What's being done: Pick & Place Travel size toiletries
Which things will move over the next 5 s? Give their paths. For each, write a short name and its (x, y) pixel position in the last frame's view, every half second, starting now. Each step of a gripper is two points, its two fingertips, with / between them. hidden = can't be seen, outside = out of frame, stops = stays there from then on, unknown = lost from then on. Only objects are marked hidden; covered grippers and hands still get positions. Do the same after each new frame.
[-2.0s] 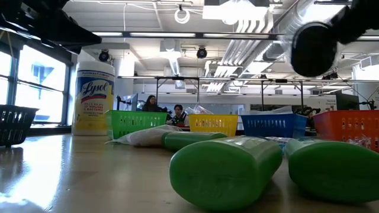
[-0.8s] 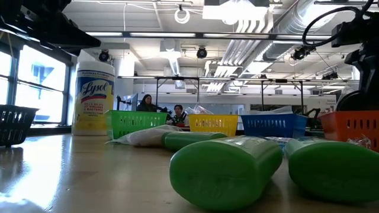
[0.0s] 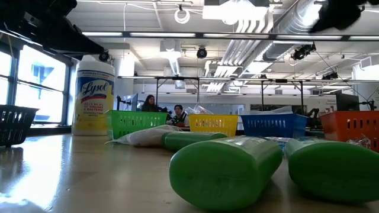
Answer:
white plastic packet: hidden hidden hidden hidden hidden hidden hidden hidden (334, 26) (276, 69) (270, 110)
robot's left gripper: (104, 49)/(104, 49) (100, 36)/(100, 36) (99, 36)/(99, 36) (98, 40)/(98, 40) stops
robot's right gripper: (325, 19)/(312, 33) outside (318, 9)/(318, 9) (328, 1)/(328, 1) outside outside outside outside outside (260, 67)/(260, 67) (260, 107)/(260, 107)

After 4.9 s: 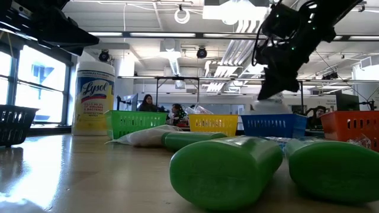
robot's left gripper: (98, 40)/(98, 40) (98, 40)/(98, 40) (97, 43)/(97, 43) (102, 44)/(102, 44) (98, 41)/(98, 41) (91, 40)/(91, 40) (90, 44)/(90, 44) (90, 44)/(90, 44) (98, 44)/(98, 43) (121, 35)/(121, 35) (186, 41)/(181, 40)
robot's right gripper: (259, 101)/(259, 101) (261, 117)/(263, 119) (258, 67)/(260, 76) (278, 21)/(278, 21) (291, 34)/(291, 34) (301, 32)/(301, 32) (300, 44)/(300, 44) (299, 45)/(299, 45) stops

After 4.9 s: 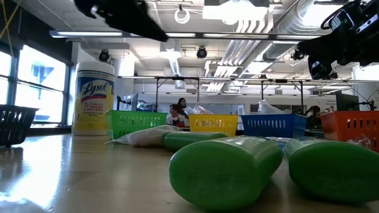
toothbrush in clear wrapper: (313, 145) (311, 145) (310, 144) (297, 131) (277, 108) (234, 82) (200, 86) (195, 103) (197, 113) stops
robot's left gripper: (167, 39)/(165, 39) (256, 80)/(248, 86) (280, 133)/(270, 141) (272, 147)/(263, 154) (260, 142)/(260, 142) (216, 64)/(216, 65) (183, 83)/(183, 83) (190, 97)/(189, 97) (192, 112)/(192, 112) (197, 109)/(188, 114) (192, 75)/(179, 85)

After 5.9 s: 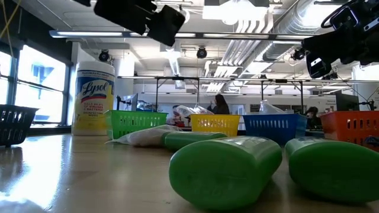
green travel-size bottle: (195, 141) (195, 141) (195, 141) (195, 141) (195, 141) (195, 141) (195, 141) (196, 140) (185, 104) (153, 76) (132, 90)
robot's left gripper: (172, 44)/(146, 33) (172, 51)/(147, 42) (130, 23)/(110, 12) (122, 36)/(110, 29) (150, 60)/(138, 54) (200, 89)/(175, 83) (215, 134)/(190, 136) (213, 154)/(194, 160) (197, 134)/(182, 137) (170, 52)/(158, 54) (140, 100)/(129, 104)

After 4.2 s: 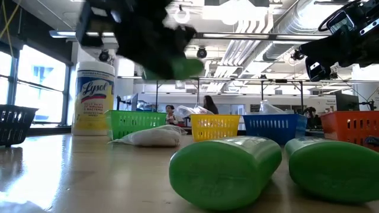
green travel-size bottle: (173, 69) (140, 81) (131, 97) (127, 111) hidden hidden hidden hidden hidden hidden hidden
green plastic basket: (136, 125) (136, 125) (136, 125) (135, 125) (134, 125) (128, 125) stops
robot's left gripper: (191, 81)/(177, 82) (150, 75)/(139, 78) (138, 109)/(127, 113) (140, 120)/(128, 125) (146, 123)/(131, 130) (141, 121)/(122, 130) (145, 97)/(128, 104) (135, 27)/(120, 26) outside (92, 8)/(92, 8) (88, 39)/(87, 39)

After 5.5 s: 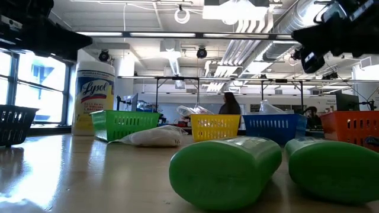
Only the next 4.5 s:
dark blue toothbrush: (374, 142) (374, 142) (374, 142) (374, 142) (374, 142) (374, 142) (367, 143) (347, 146) (284, 91) (208, 9)
robot's left gripper: (90, 43)/(90, 43) (91, 26)/(91, 26) (91, 32)/(91, 32) (91, 31)/(91, 31) (91, 31)/(91, 31) (91, 31)/(91, 31) (91, 31)/(91, 31) (91, 31)/(91, 31) (90, 24)/(90, 24) (104, 1)/outside
robot's right gripper: (293, 34)/(293, 35) outside outside outside outside outside outside outside (292, 96)/(292, 97) outside

